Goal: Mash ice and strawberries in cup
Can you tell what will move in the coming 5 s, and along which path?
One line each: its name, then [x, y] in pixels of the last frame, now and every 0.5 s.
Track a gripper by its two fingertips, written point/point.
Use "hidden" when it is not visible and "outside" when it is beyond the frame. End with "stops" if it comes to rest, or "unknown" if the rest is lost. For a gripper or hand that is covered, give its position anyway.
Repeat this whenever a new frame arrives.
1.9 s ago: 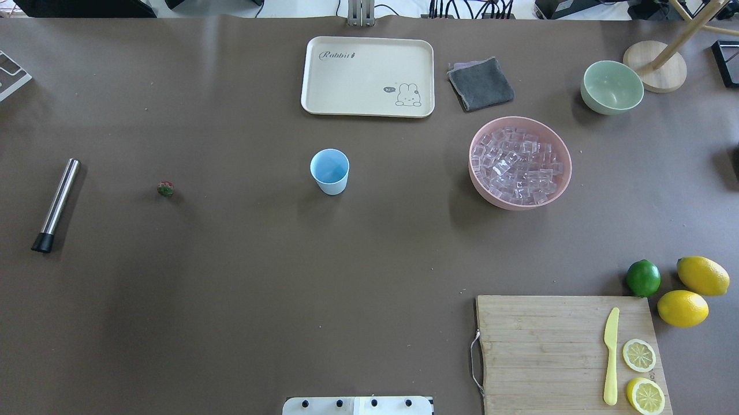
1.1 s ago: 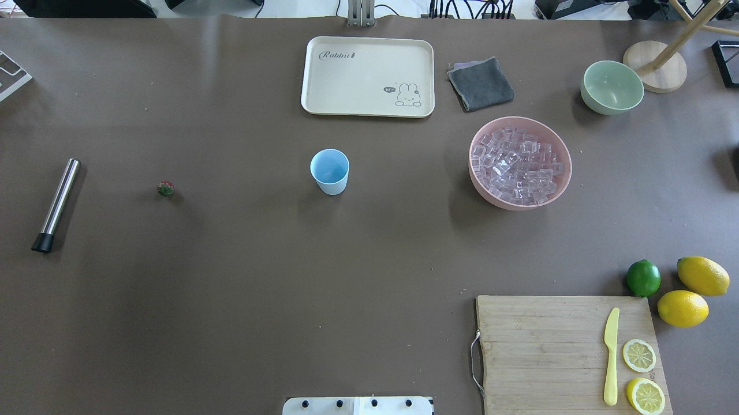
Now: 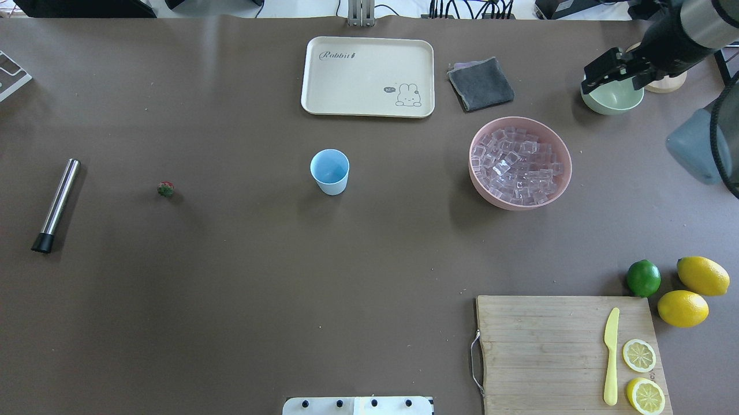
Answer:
robot's right gripper: [588, 89]/[636, 84] [519, 112]/[564, 107] [496, 138]/[539, 130] [492, 150]/[532, 142] [492, 153]/[528, 146] [488, 162]/[519, 157] [491, 168]/[521, 163] [490, 170]/[521, 165] [490, 171]/[519, 166] [490, 170]/[516, 165] [495, 167]/[509, 165]

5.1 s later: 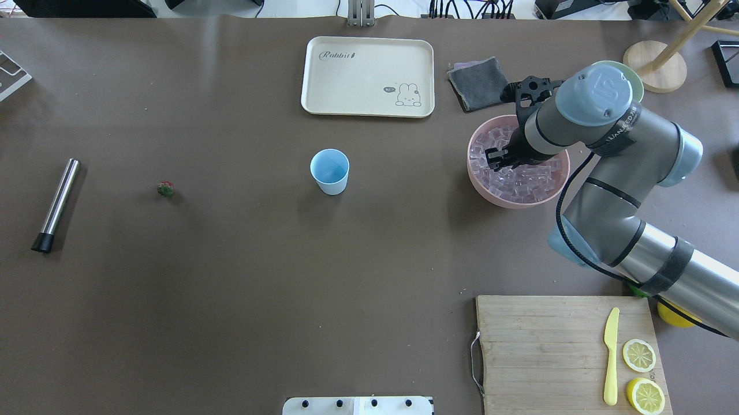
clear ice cube: [503, 168] [506, 152] [481, 118] [412, 100] [369, 121] [329, 144] hidden hidden hidden hidden hidden
robot's right gripper: [496, 166]/[509, 164] [499, 155]/[512, 153] [470, 116]/[486, 115] [400, 97]/[417, 99] [344, 123]/[361, 124] [320, 139]/[337, 140] [317, 141]/[333, 142] [314, 158]/[329, 158] [321, 156]/[337, 156] [323, 154]/[339, 154] [315, 137]/[354, 137]

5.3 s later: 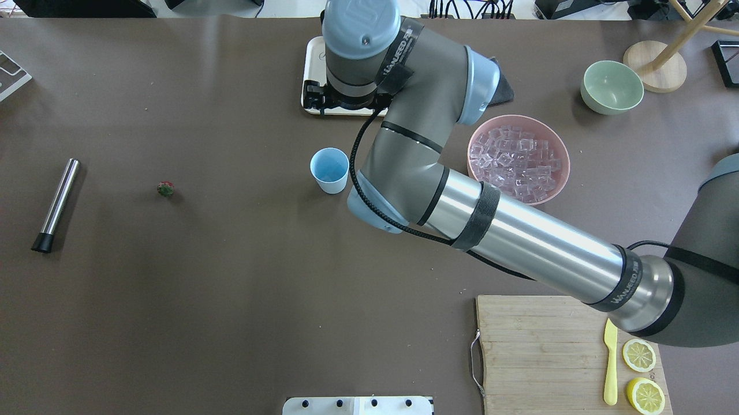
clear ice cube: [506, 174] hidden [506, 174] [506, 174] [506, 174] [505, 174] [505, 173] [505, 172] [504, 171] [496, 163] [462, 136]
robot's left gripper: outside outside outside/[5, 119] outside/[6, 118] stops
robot's right gripper: [326, 111]/[374, 111] [442, 94]/[488, 87] [504, 116]/[544, 99] [493, 141]/[529, 123] [488, 157]/[521, 138] [495, 165]/[518, 152] [496, 165]/[515, 155] [493, 163]/[509, 154] [498, 162]/[508, 157] [493, 156]/[502, 152] [464, 128]/[474, 125]

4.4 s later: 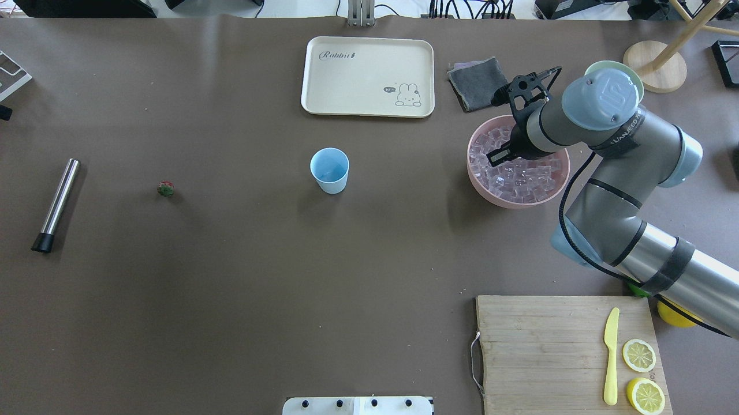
clear ice cube: [501, 167] [467, 140] [419, 122] [358, 127] [328, 135] hidden hidden hidden hidden hidden hidden
robot's left gripper: outside/[9, 115] outside/[10, 115] outside/[12, 113] outside/[15, 113] outside/[18, 114] outside/[22, 116] outside/[23, 114] outside/[24, 114] outside/[24, 113] stops
robot's right gripper: [495, 158]/[503, 154] [471, 132]/[481, 128] [410, 118]/[421, 116] [346, 124]/[357, 123] [317, 134]/[328, 132] [317, 150]/[328, 148] [322, 158]/[333, 156] [326, 159]/[336, 157] [323, 152]/[342, 149] [320, 129]/[359, 125] [398, 115]/[436, 109]

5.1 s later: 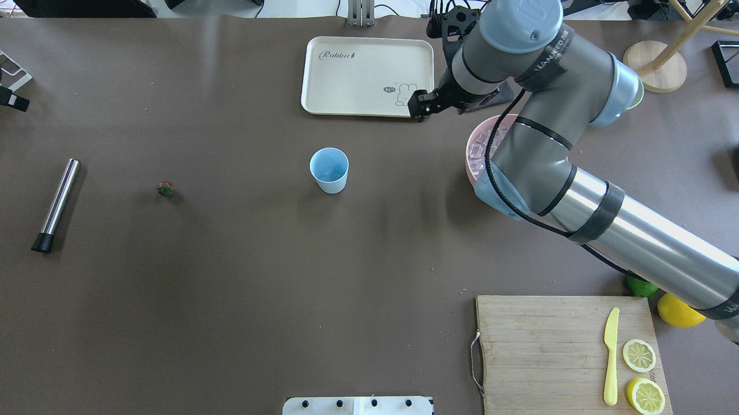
robot's left gripper: outside/[26, 106] [3, 96]/[38, 106] [18, 105]/[52, 115] [25, 109]/[59, 119] [26, 105]/[60, 116] [24, 98]/[60, 109] [22, 97]/[59, 109] [22, 98]/[59, 109] [22, 99]/[59, 110] [23, 99]/[60, 110] [29, 101]/[66, 112]
robot's right gripper: [417, 116]/[454, 110] [488, 128]/[521, 119] [514, 131]/[548, 121] [508, 141]/[538, 131] [488, 142]/[520, 130] [485, 155]/[514, 143] [480, 165]/[508, 151] stops

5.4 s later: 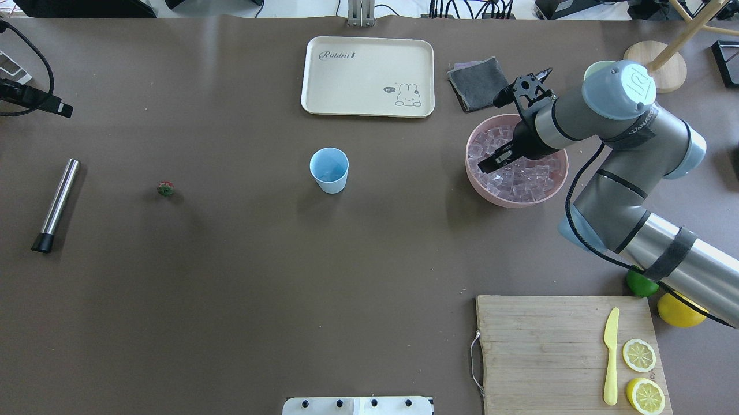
clear ice cube: [487, 174] [487, 174] [489, 169] [491, 163] [480, 146] [435, 122] [362, 119] [330, 137] hidden hidden hidden
robot's left gripper: [34, 102]/[70, 112] [37, 103]/[73, 113] [37, 103]/[73, 113] [37, 104]/[73, 114] [39, 105]/[75, 115] [48, 107]/[83, 118] [57, 111]/[92, 121] [71, 119]/[105, 130] [76, 121]/[110, 131] [82, 127]/[115, 137] [85, 130]/[118, 138]
robot's right gripper: [481, 167]/[501, 154] [482, 166]/[499, 155] [485, 163]/[494, 157] [485, 162]/[494, 156] [483, 141]/[493, 136] [432, 113]/[444, 110] [354, 111]/[368, 110] [323, 134]/[337, 132] [320, 143]/[334, 141] [319, 149]/[332, 148] [321, 151]/[334, 150]

